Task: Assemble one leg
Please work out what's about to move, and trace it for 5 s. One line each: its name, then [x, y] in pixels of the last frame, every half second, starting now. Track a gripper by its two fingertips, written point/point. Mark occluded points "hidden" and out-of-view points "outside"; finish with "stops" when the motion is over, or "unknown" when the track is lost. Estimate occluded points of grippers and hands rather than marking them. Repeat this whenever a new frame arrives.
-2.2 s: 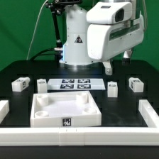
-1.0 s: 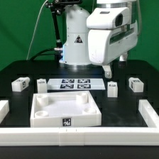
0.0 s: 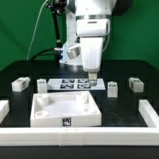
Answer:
white square tabletop: [65, 109] [65, 109] [65, 109] [65, 109] [65, 109] [61, 109] [61, 109] [79, 111] [96, 114] [113, 116] [114, 116]
gripper: [94, 85]/[95, 79] [80, 87]/[78, 82] [73, 89]/[71, 83] [69, 98]/[68, 91] [70, 103]/[69, 95] [69, 100]/[69, 98] [69, 100]/[69, 99] [82, 101]/[81, 100] [107, 104]/[107, 103] [117, 105]/[117, 104] [117, 107]/[116, 102]

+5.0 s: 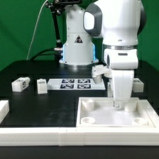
gripper: [117, 107]/[116, 102] [118, 110]/[115, 100] [120, 99]/[118, 91] [120, 91]/[120, 84] [116, 90]/[127, 84] [122, 87]/[141, 83] [125, 86]/[145, 83] [128, 84]/[148, 83] [124, 85]/[143, 84] [125, 82]/[144, 81] [122, 85]/[141, 85]

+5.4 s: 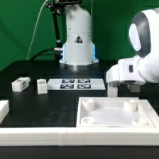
white table leg with tags: [134, 85] [132, 82] [131, 78] [131, 74] [131, 70] [132, 67] [129, 64] [131, 67] [136, 83] [142, 89] [141, 95]
gripper: [124, 85]/[138, 85] [127, 85]/[135, 85] [126, 78]/[134, 78] [126, 74]/[135, 73] [125, 69]/[135, 68] [127, 67]/[137, 66] [123, 62]/[133, 61] [123, 64]/[134, 63] [128, 81]/[140, 79] [134, 86]/[145, 84] [134, 94]/[145, 92]

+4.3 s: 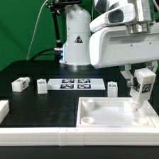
white table leg with tags: [143, 87] [141, 93] [142, 99] [143, 103] [143, 105] [143, 105] [142, 105] stops
gripper: [135, 86]/[146, 84] [132, 89]/[144, 87] [133, 98]/[145, 96] [135, 101]/[147, 99] [136, 103]/[148, 101] [129, 104]/[154, 100] [129, 104]/[154, 100] [129, 97]/[155, 92] [135, 96]/outside [133, 96]/[158, 90] [128, 98]/[157, 94]

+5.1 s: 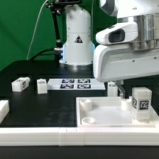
gripper: [128, 98]/[157, 94] [135, 97]/[148, 95] [134, 97]/[147, 96] [134, 97]/[148, 97] [136, 97]/[148, 98] [129, 99]/outside [129, 101]/[158, 99] [130, 102]/[156, 98] [135, 101]/[147, 99] [134, 101]/[147, 100] [139, 100]/[150, 101]

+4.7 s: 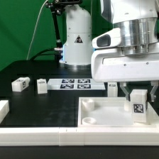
white table leg with tags: [139, 107] [140, 107] [141, 107] [142, 108] [142, 108] [144, 108] [141, 108] stops
gripper: [134, 101]/[148, 101] [141, 100]/[151, 102] [132, 99]/outside [128, 103]/[158, 100] [131, 104]/[156, 100] [137, 103]/[149, 101] [136, 102]/[149, 102] [136, 101]/[148, 103] [132, 99]/[156, 103] [125, 100]/[157, 101] [129, 102]/[156, 99]

